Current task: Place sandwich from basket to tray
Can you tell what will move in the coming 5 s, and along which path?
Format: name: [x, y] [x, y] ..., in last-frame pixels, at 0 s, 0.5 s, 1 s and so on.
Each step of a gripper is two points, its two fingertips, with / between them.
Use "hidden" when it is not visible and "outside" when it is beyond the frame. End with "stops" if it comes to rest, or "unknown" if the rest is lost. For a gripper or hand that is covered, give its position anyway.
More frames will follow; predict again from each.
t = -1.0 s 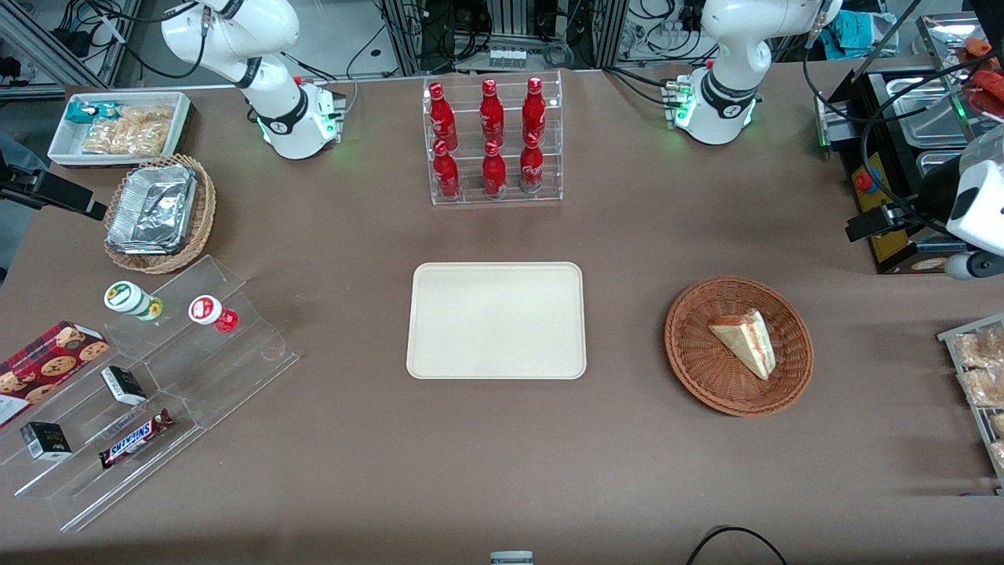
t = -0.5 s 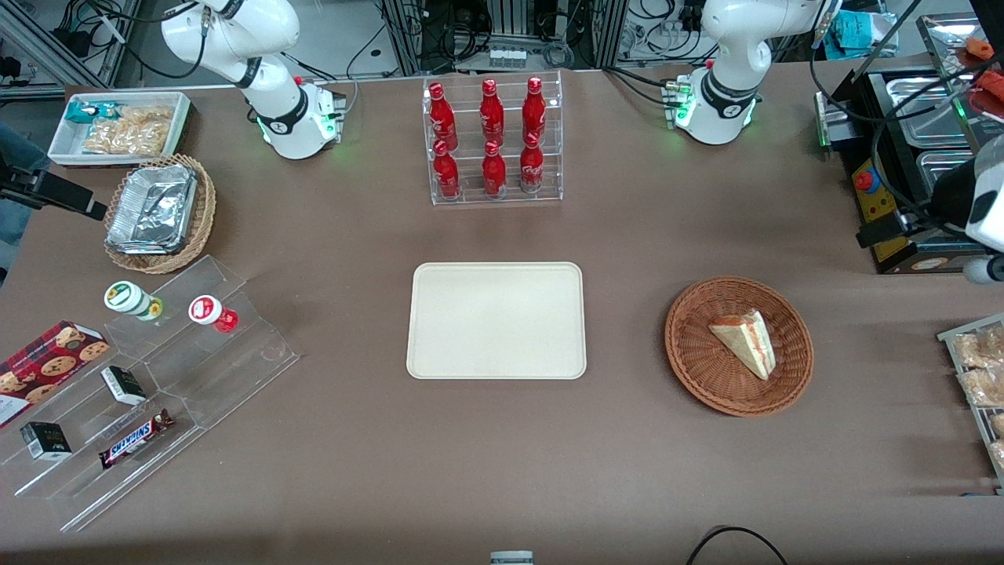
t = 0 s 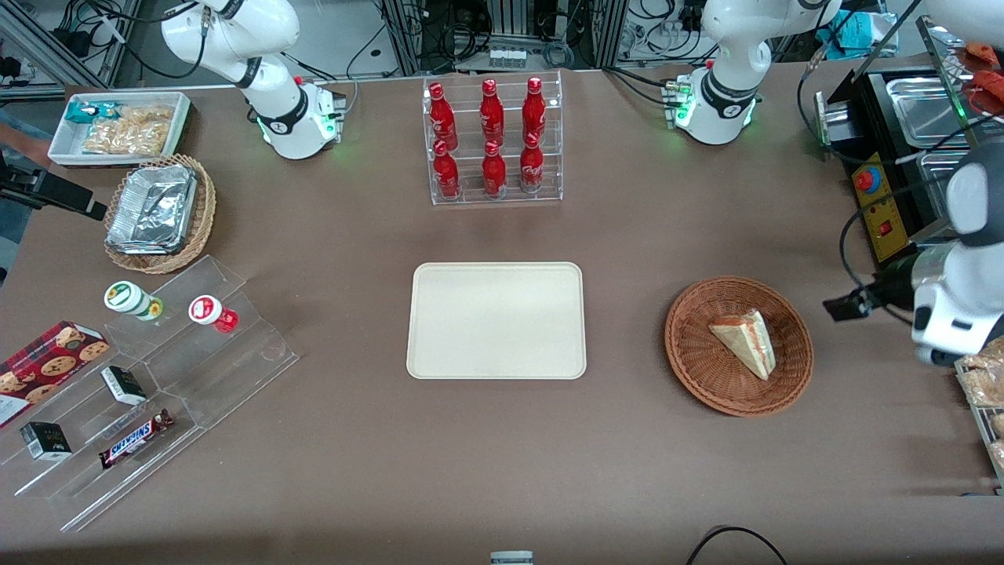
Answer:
triangular sandwich: [747, 341] [747, 341] [747, 341] [747, 341] [747, 341] [747, 343] [748, 347] [709, 353] [617, 347] [536, 331] [505, 325]
gripper: [828, 308]/[872, 281] [796, 364]/[823, 327] [742, 366]/[768, 332] [738, 363]/[763, 329] [744, 361]/[770, 327] [740, 350]/[766, 318] [735, 346]/[747, 331] [735, 363]/[742, 355] [599, 334]/[607, 331] [516, 317]/[524, 316] [503, 313]/[510, 312]

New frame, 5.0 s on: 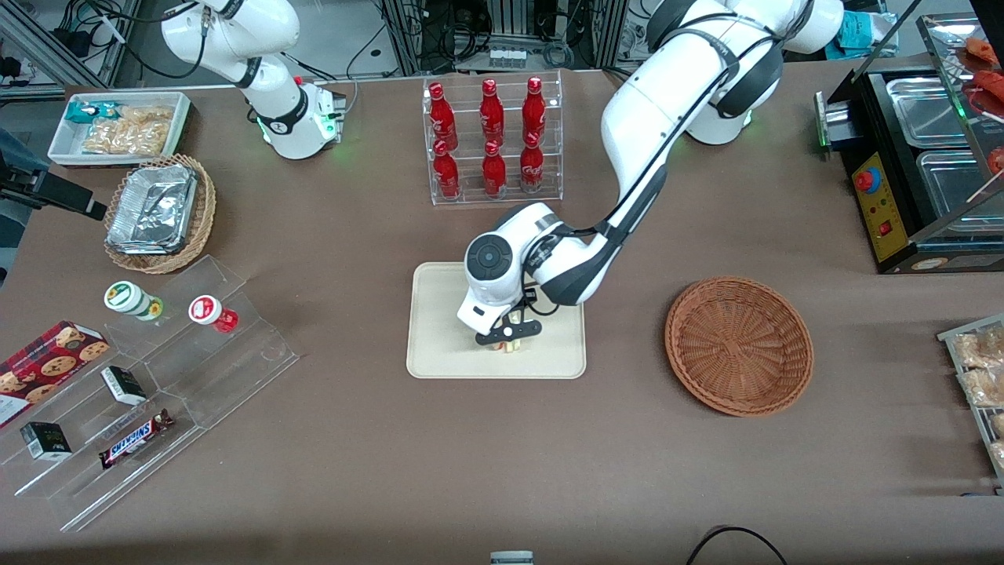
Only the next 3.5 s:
gripper: [504, 313]/[511, 311] [498, 333]/[527, 325] [526, 353]/[569, 335] [691, 359]/[740, 332] [888, 321]/[945, 299] [866, 234]/[929, 212] [849, 221]/[913, 202] [842, 215]/[903, 197]

